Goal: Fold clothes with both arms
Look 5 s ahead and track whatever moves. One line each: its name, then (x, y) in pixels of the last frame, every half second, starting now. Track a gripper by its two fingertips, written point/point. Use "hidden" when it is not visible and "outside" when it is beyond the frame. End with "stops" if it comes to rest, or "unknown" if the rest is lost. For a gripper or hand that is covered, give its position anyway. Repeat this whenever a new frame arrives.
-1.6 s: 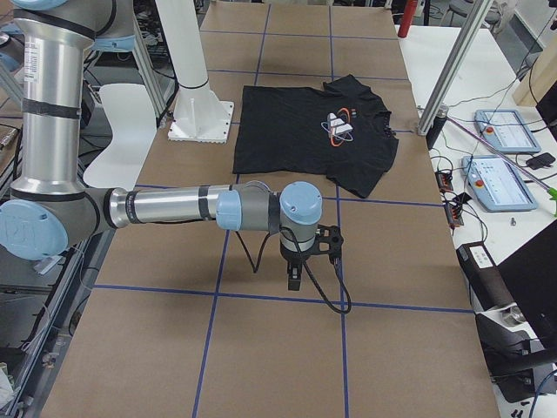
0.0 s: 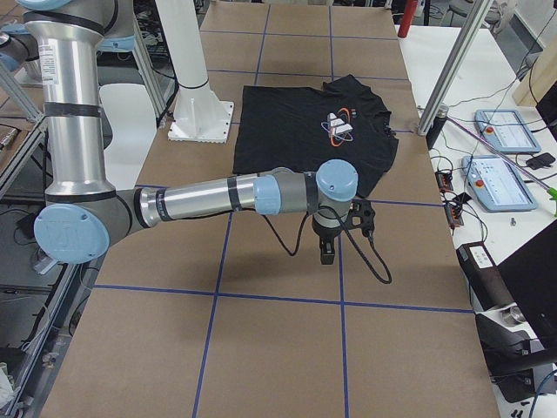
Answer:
robot's left gripper: outside outside outside outside/(349, 2) stops
robot's right gripper: (323, 228)/(325, 257) (343, 205)/(349, 231) (368, 191)/(374, 214) (369, 171)/(374, 190) (368, 174)/(374, 193) (366, 182)/(371, 199) (363, 186)/(367, 200) (361, 189)/(365, 201) (361, 191)/(364, 201) (363, 196)/(363, 196) (371, 181)/(371, 181)

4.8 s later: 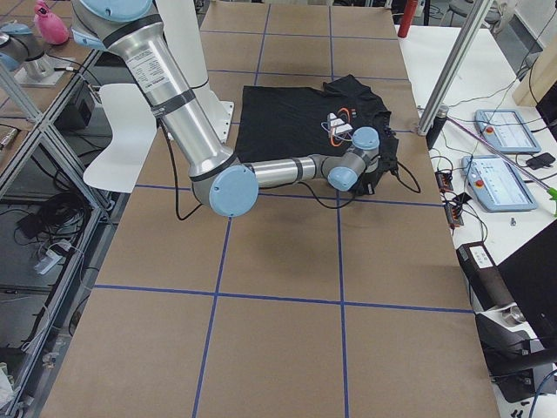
robot's right gripper: (367, 190)/(367, 190) (371, 163)/(371, 163) (361, 136)/(361, 137) (366, 136)/(366, 136) (365, 133)/(365, 133) (362, 126)/(364, 133) (374, 114)/(378, 131) (371, 136)/(377, 154) (359, 146)/(365, 163) (356, 153)/(359, 166) (356, 158)/(357, 160)

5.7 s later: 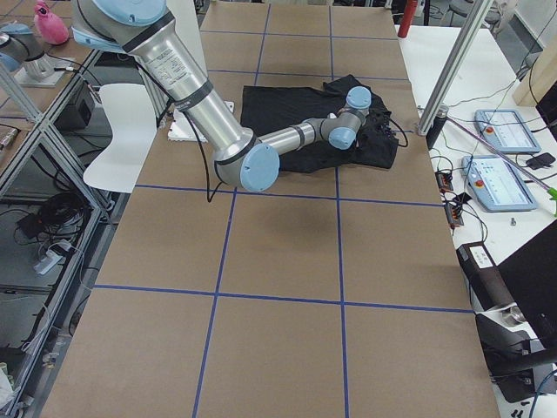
robot's left gripper: outside/(356, 2) outside/(356, 2) outside/(356, 2) (361, 7)/(358, 13) (361, 33)/(358, 38) (359, 56)/(357, 60) (352, 70)/(350, 75) stops
robot's right gripper: (350, 142)/(351, 143) (336, 133)/(336, 134) (332, 123)/(338, 138) (350, 119)/(355, 138) (363, 117)/(367, 137) stops

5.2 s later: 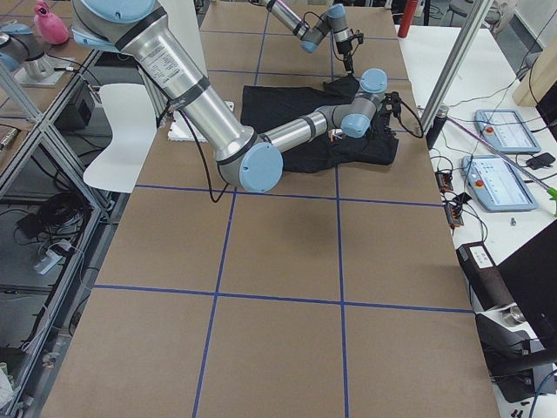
robot's left gripper: (351, 73)/(350, 77) (351, 74)/(350, 77) (351, 74)/(350, 77) (350, 75)/(349, 78) (350, 76)/(349, 78) (350, 77)/(350, 77) (354, 78)/(354, 78) (348, 93)/(348, 93) (347, 102)/(347, 102) (353, 105)/(354, 105) (356, 105)/(356, 105)

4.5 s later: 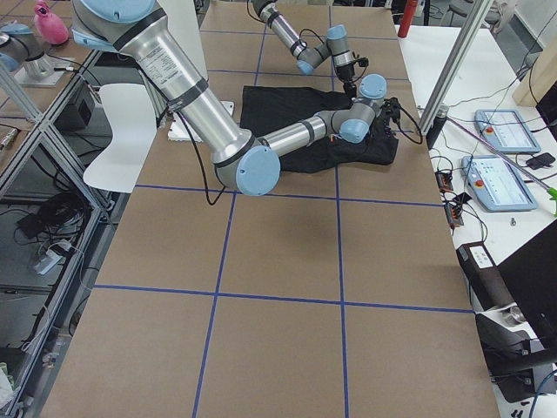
robot's left gripper: (354, 105)/(354, 105) (357, 105)/(357, 105) (359, 105)/(359, 105) (363, 105)/(363, 105) (362, 104)/(365, 105) (359, 99)/(364, 99) (344, 80)/(349, 79) (320, 57)/(324, 56) (306, 56)/(310, 56) (302, 59)/(305, 58) (302, 59)/(305, 59)
robot's right gripper: (364, 122)/(367, 142) (364, 124)/(367, 144) (364, 125)/(367, 145) (364, 125)/(367, 145) (364, 126)/(367, 146) (363, 127)/(366, 146) (349, 134)/(351, 154) (330, 141)/(328, 163) (293, 144)/(288, 164) (256, 145)/(253, 165) (247, 152)/(243, 172)

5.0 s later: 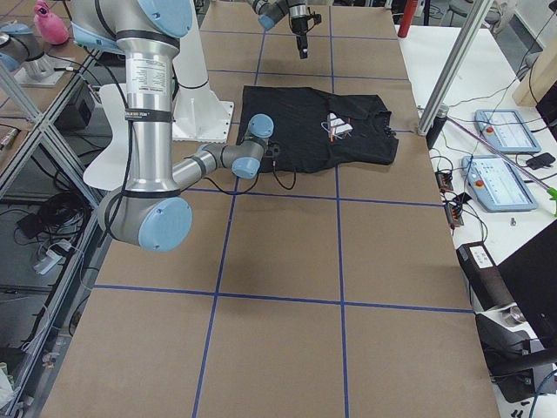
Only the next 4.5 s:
robot's right gripper: (247, 152)/(243, 171) (242, 154)/(238, 173) (241, 158)/(238, 174) (240, 160)/(238, 173) (240, 161)/(237, 173) (239, 161)/(237, 173) (238, 164)/(237, 172) (237, 168)/(236, 171) stops

